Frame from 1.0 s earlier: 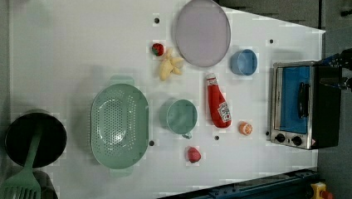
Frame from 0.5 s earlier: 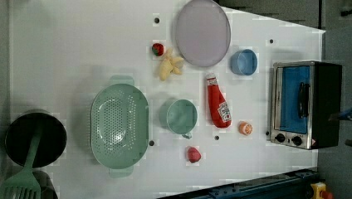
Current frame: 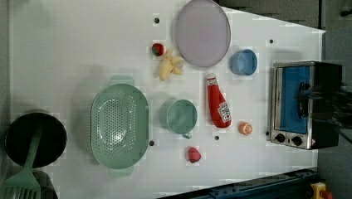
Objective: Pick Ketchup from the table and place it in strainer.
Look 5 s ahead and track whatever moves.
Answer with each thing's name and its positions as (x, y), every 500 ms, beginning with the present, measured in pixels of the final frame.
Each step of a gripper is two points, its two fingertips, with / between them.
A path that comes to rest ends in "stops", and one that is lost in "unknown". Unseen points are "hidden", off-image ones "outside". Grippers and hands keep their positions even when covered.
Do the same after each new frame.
red ketchup bottle: (218, 102) (218, 102) (218, 102) (218, 102) (220, 102) (228, 102) (233, 102) (216, 97) (160, 115) (138, 123) (116, 125)
black two-finger gripper: (299, 95)/(313, 117) (239, 106)/(258, 114) (229, 100)/(253, 102) (214, 109)/(237, 107) (210, 112)/(230, 109) (217, 112)/(236, 110) (221, 113)/(241, 111) (200, 110)/(223, 111) (145, 130)/(170, 131) (122, 137)/(147, 137) (112, 136)/(140, 136)

